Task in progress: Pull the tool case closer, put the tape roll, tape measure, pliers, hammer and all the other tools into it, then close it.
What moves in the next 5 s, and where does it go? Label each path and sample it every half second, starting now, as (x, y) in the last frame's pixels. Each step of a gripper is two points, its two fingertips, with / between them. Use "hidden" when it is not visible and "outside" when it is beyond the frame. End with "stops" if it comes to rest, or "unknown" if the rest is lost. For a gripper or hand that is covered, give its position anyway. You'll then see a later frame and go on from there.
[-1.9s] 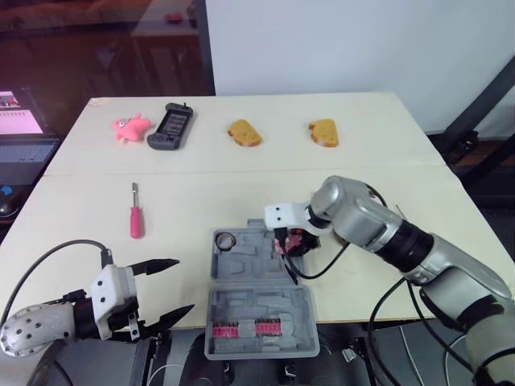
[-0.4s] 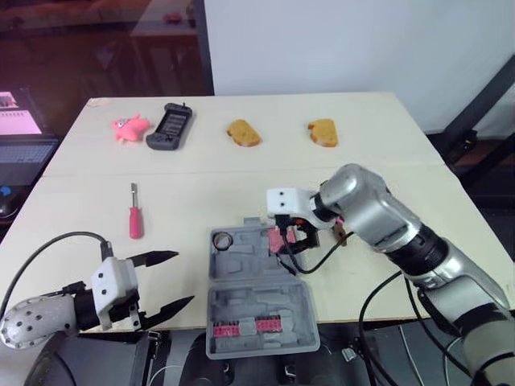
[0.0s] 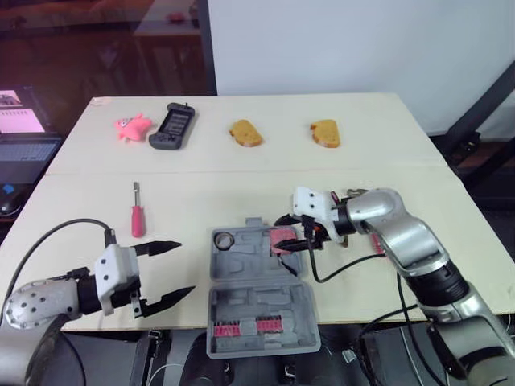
left gripper: (182, 244)/(196, 286) (184, 242)/(196, 285) (184, 240)/(194, 283) (171, 237)/(183, 276) (113, 240)/(135, 265) (60, 254)/(90, 268) (104, 231)/(128, 253) (191, 200)/(198, 239) (219, 196)/(218, 242) (209, 207)/(212, 251) (200, 206)/(206, 250)
right gripper: (274, 224)/(274, 246) (280, 226)/(277, 243) (284, 231)/(281, 246) (298, 228)/(291, 244) (372, 214)/(354, 236) (432, 235)/(407, 249) (404, 222)/(384, 243) (377, 234)/(358, 263) (388, 249)/(361, 270) (371, 229)/(341, 242) (352, 224)/(330, 238)

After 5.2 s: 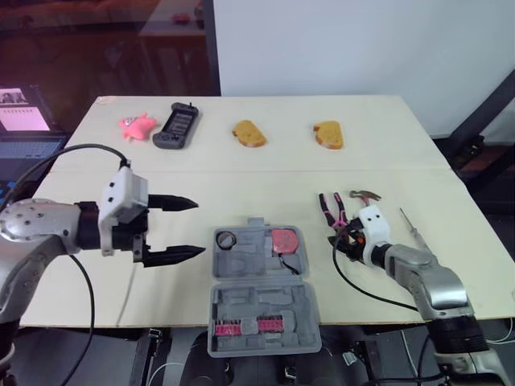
pink and black pliers: (337, 220) (336, 216) (331, 221) (325, 226) (323, 224) (322, 218) (321, 213) (283, 231) (259, 247) (250, 257) (245, 261)
left gripper: (199, 205)/(205, 249) (199, 204)/(207, 248) (199, 205)/(206, 249) (201, 208)/(207, 251) (200, 208)/(206, 251) (198, 208)/(205, 250) (196, 208)/(203, 249) (175, 225)/(186, 264) (162, 241)/(175, 279) (158, 251)/(172, 289) (158, 251)/(172, 289)
right gripper: (348, 224)/(327, 238) (345, 226)/(334, 235) (344, 232)/(333, 239) (338, 236)/(325, 248) (335, 233)/(325, 244) (334, 227)/(326, 237) (333, 221)/(327, 229) (301, 229)/(299, 238) (280, 240)/(279, 250) (271, 250)/(270, 260) (265, 254)/(264, 263)

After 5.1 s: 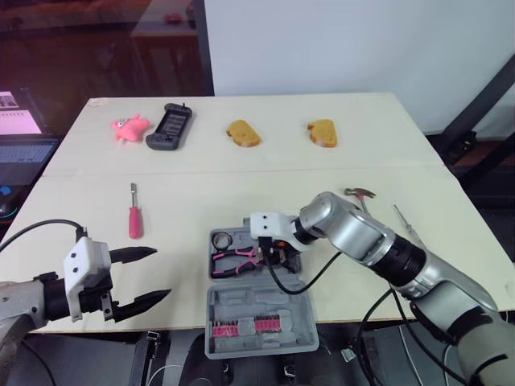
gray tool case: (260, 289) (260, 289) (260, 289) (260, 289) (260, 289) (260, 289) (260, 289) (260, 289) (260, 289) (262, 289) (263, 279)
black tape roll: (224, 241) (224, 241) (224, 241) (224, 241) (224, 241) (224, 241) (224, 241) (224, 241) (224, 241) (226, 240) (228, 232)
left gripper: (158, 251)/(171, 289) (159, 251)/(171, 291) (167, 250)/(180, 290) (173, 249)/(184, 289) (173, 249)/(184, 289) (169, 249)/(180, 288) (163, 255)/(170, 285) (183, 279)/(185, 289) (201, 287)/(201, 289) (216, 282)/(216, 284) (222, 270)/(221, 273)
right gripper: (264, 254)/(263, 264) (262, 257)/(262, 267) (249, 229)/(251, 262) (249, 245)/(249, 249) (249, 250)/(249, 254) (255, 246)/(255, 249) (296, 237)/(296, 240) (309, 265)/(309, 268) (309, 277)/(309, 279) (302, 277)/(302, 279) (298, 269)/(299, 271)

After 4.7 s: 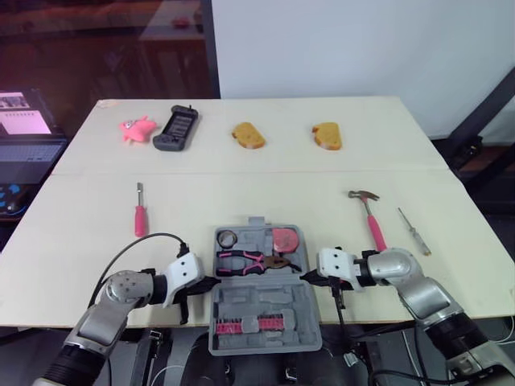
gray tool case: (263, 288) (262, 273) (261, 263) (261, 258) (260, 254) stops
pink tape measure: (285, 240) (285, 230) (285, 222) (284, 218) (283, 214) (281, 212) stops
pink and black pliers: (251, 263) (252, 250) (252, 240) (251, 236) (251, 232) stops
black tape roll: (227, 239) (229, 227) (231, 218) (230, 215) (230, 211) (228, 210) stops
left gripper: (221, 280)/(220, 282) (222, 264)/(221, 266) (222, 252)/(221, 255) (223, 248)/(222, 250) (223, 244)/(222, 246) (202, 237)/(206, 245) (167, 229)/(179, 245) (56, 249)/(86, 264) (72, 228)/(98, 245) (155, 175)/(168, 204) (198, 169)/(203, 201)
right gripper: (299, 277)/(300, 279) (297, 264)/(298, 266) (296, 255)/(297, 257) (295, 250)/(296, 252) (294, 245)/(295, 247) (307, 240)/(305, 249) (329, 236)/(323, 257) (392, 223)/(375, 250) (434, 235)/(409, 255) (462, 253)/(429, 268) (487, 261)/(445, 272)

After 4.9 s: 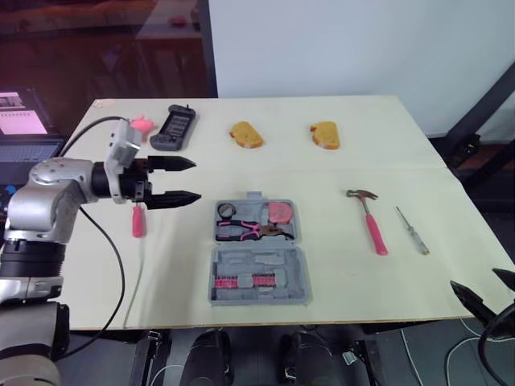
left gripper: (196, 165)/(201, 196) (206, 186)/(212, 221) (205, 195)/(216, 232) (207, 200)/(219, 237) (188, 192)/(202, 229) (173, 186)/(189, 222) (174, 192)/(188, 228) (176, 202)/(188, 240) (181, 200)/(192, 238) (186, 199)/(197, 237) (187, 200)/(199, 237)
right gripper: (492, 269)/(450, 281) (466, 229)/(428, 238) (436, 223)/(406, 229) (426, 219)/(396, 228) (428, 215)/(398, 223) (429, 216)/(400, 221) (419, 219)/(399, 225) (406, 222)/(400, 230) (404, 224)/(389, 228) (404, 230)/(397, 235) (403, 229)/(396, 233)

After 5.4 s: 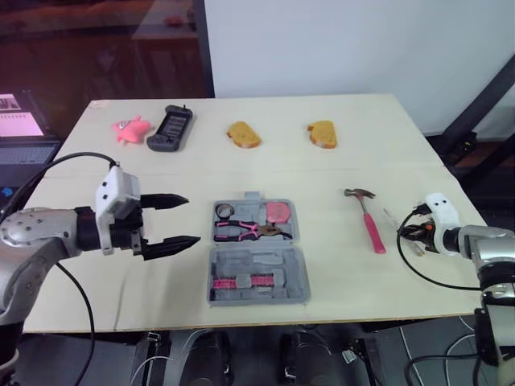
clear tester screwdriver: (404, 233) (383, 226) (334, 253) (325, 254) (324, 254) (324, 254) (324, 254) (325, 254) (327, 253) (331, 253) (337, 256)
left gripper: (189, 201)/(201, 238) (186, 205)/(196, 241) (188, 216)/(200, 253) (185, 215)/(198, 253) (181, 220)/(195, 257) (174, 232)/(190, 270) (169, 238)/(188, 277) (168, 236)/(187, 274) (168, 234)/(188, 272) (171, 233)/(190, 271) (173, 232)/(191, 270)
right gripper: (403, 228)/(398, 232) (378, 217)/(373, 223) (332, 246)/(326, 251) (335, 240)/(313, 246) (344, 208)/(327, 226) (314, 226)/(332, 256) (308, 245)/(333, 249) (316, 247)/(329, 249) (324, 249)/(328, 251) (331, 250)/(331, 254) (339, 254)/(335, 259)

